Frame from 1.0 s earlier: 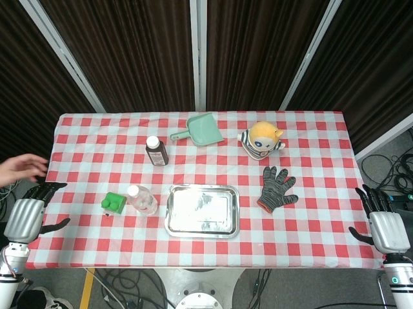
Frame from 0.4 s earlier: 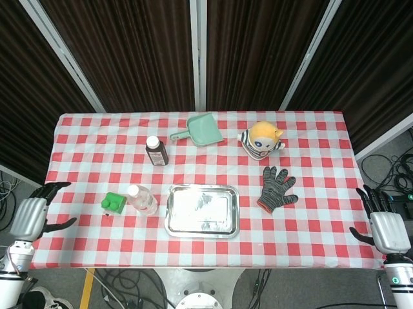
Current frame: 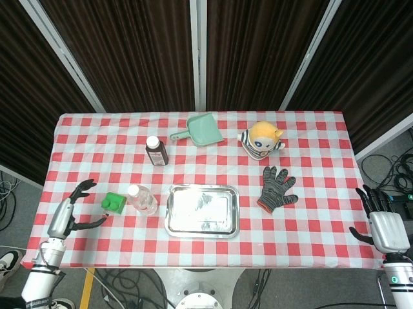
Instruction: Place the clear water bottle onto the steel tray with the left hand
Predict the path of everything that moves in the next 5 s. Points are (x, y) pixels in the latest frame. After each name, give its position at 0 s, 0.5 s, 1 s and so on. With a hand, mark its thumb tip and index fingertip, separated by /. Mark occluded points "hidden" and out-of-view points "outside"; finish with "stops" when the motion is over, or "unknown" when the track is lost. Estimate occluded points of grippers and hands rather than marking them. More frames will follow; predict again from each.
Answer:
clear water bottle: (142, 200) (142, 200) (142, 200) (142, 200) (143, 199) (145, 173) (152, 161) (146, 179) (148, 174) (163, 184) (175, 194)
left robot hand: (106, 218)/(97, 184) (131, 216)/(124, 180) (145, 216)/(140, 181) (152, 207)/(148, 180) (154, 201)/(149, 185) (160, 180)/(156, 160) (165, 168)/(163, 146) (158, 185)/(156, 165) (160, 180)/(157, 161) (174, 190)/(173, 170) (186, 200)/(185, 181)
right robot hand: (350, 228)/(356, 189) (350, 227)/(357, 187) (352, 226)/(359, 187) (354, 225)/(361, 187) (354, 225)/(361, 186) (354, 225)/(362, 185) (355, 224)/(364, 184) (355, 225)/(364, 185) (356, 223)/(365, 183) (354, 225)/(361, 186) (354, 225)/(362, 186)

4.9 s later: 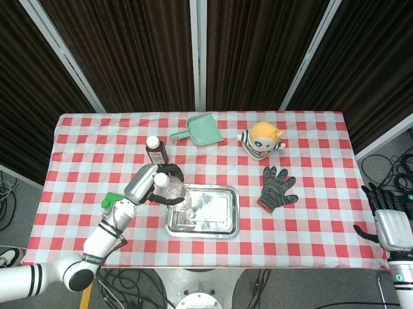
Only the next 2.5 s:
clear water bottle: (174, 192) (183, 200) (183, 205) stops
left robot hand: (184, 199)/(183, 179) (194, 205)/(193, 187) (194, 211)/(194, 193) (196, 210)/(199, 169) (187, 191)/(188, 144) (112, 167)/(112, 131)

